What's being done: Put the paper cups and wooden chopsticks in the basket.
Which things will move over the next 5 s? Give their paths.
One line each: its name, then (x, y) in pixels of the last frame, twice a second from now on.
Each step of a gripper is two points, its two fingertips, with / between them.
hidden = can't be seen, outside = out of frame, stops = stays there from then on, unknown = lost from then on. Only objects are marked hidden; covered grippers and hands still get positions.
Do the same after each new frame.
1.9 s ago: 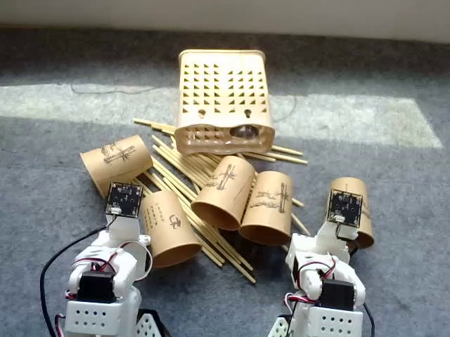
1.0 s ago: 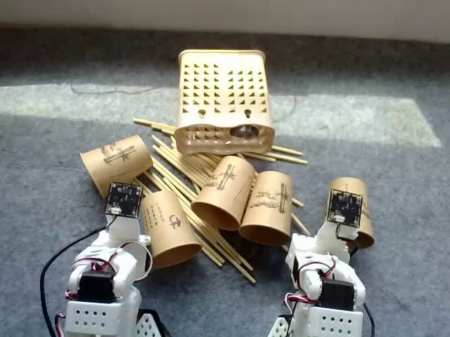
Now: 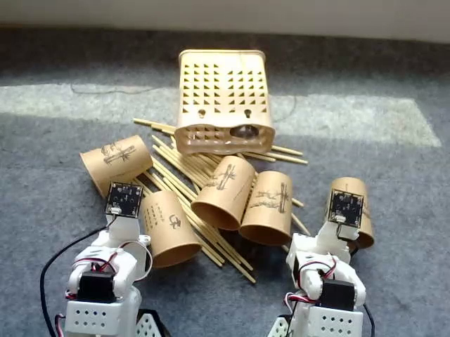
beige plastic basket: (224, 103) (224, 103) (224, 103) (224, 103) (224, 103) (224, 103) (224, 103) (225, 103) (228, 107) (236, 116) (244, 124)
brown paper cup: (349, 213) (372, 212) (386, 211) (388, 212) stops
brown paper cup: (224, 194) (224, 194) (224, 194) (224, 194) (224, 194) (224, 194) (224, 194) (224, 194) (231, 196) (255, 203) (278, 209)
brown paper cup: (268, 209) (268, 209) (268, 209) (268, 209) (268, 209) (268, 209) (268, 209) (268, 209) (277, 211) (309, 212) (342, 212)
right gripper: (323, 237)/(328, 238) (333, 213)/(339, 214) (328, 189)/(340, 188) (300, 164)/(326, 161) (269, 143)/(304, 136) (258, 140)/(290, 133) (262, 135)/(285, 130) (266, 131)/(274, 129) (274, 131)/(280, 130) (286, 130)/(292, 131) (298, 130)/(304, 131)

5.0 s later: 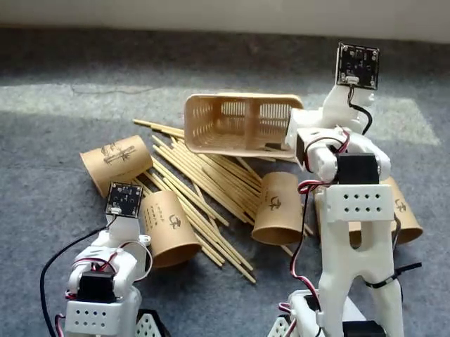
beige plastic basket: (244, 124) (255, 108) (262, 92) (252, 92) (262, 92) stops
brown paper cup: (342, 212) (337, 213) (333, 214) (327, 215) stops
right gripper: (298, 130)/(304, 131) (307, 114)/(312, 116) (311, 92)/(316, 93) (299, 93)/(304, 93) (294, 110)/(321, 110) (317, 141)/(343, 140) (345, 194)/(371, 197) (353, 226)/(380, 233) (366, 229)/(391, 239) (372, 228)/(397, 240) (369, 224)/(393, 235)

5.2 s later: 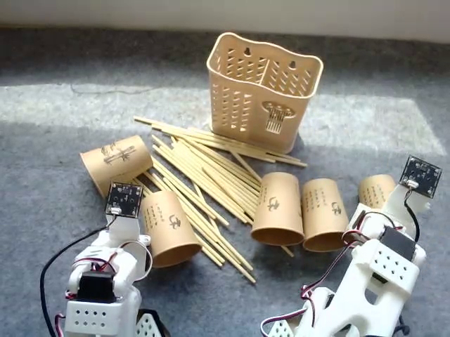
brown paper cup: (386, 209) (387, 200) (390, 192) (391, 188) (389, 187) (377, 173) (369, 151) (362, 105) (342, 90) (322, 74) (312, 70)
right gripper: (368, 222)/(392, 233) (378, 204)/(392, 212) (392, 191)/(399, 194) (388, 189)/(395, 191) (381, 183)/(388, 185) (368, 166)/(375, 167) (359, 147)/(366, 147) (349, 109)/(355, 109) (331, 95)/(336, 94) (312, 81)/(317, 79) (304, 80)/(314, 75)

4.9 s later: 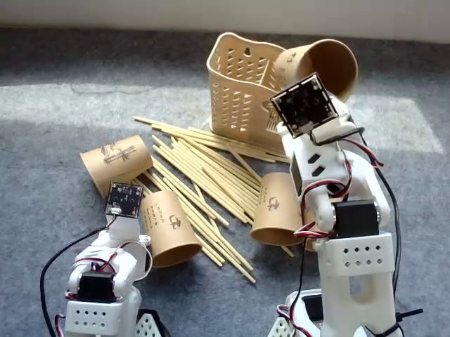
brown paper cup: (316, 71) (300, 66) (302, 60) stops
right gripper: (307, 79)/(313, 76) (292, 85)/(315, 73) (284, 79)/(304, 69) (276, 68)/(291, 62) (283, 56)/(292, 53) (283, 52)/(288, 50) (270, 49)/(276, 48) (310, 38)/(316, 37) (290, 40)/(296, 39) (266, 44)/(272, 42) (278, 49)/(284, 48)

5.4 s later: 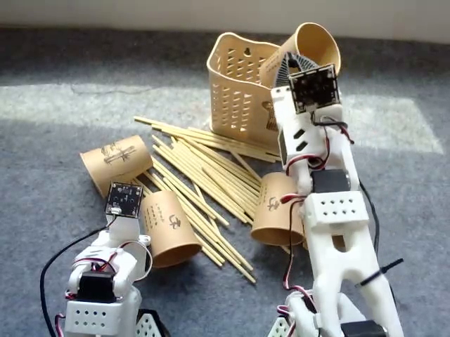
brown paper cup: (300, 59) (300, 59) (298, 58) (287, 64) (279, 74) (282, 71) (285, 74) (286, 84) stops
right gripper: (288, 53)/(293, 52) (308, 26)/(314, 26) (311, 17)/(316, 17) (284, 33)/(289, 33) (269, 44)/(275, 43) (278, 41)/(284, 40) (285, 33)/(291, 32) (291, 37)/(297, 36) (309, 96)/(314, 95) (309, 142)/(315, 140) (304, 189)/(311, 187)

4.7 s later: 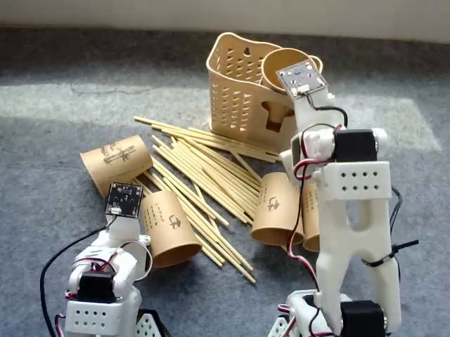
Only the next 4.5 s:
brown paper cup: (278, 209) (278, 209) (278, 209) (275, 209) (258, 207) (251, 203) (278, 166) (307, 109) (322, 56) (313, 25)
right gripper: (309, 160)/(315, 158) (301, 209)/(308, 206) (287, 234)/(301, 224) (280, 241)/(300, 222) (274, 229)/(292, 214) (279, 219)/(285, 214) (303, 189)/(309, 187) (332, 141)/(340, 140) (348, 93)/(356, 92) (342, 56)/(350, 55)

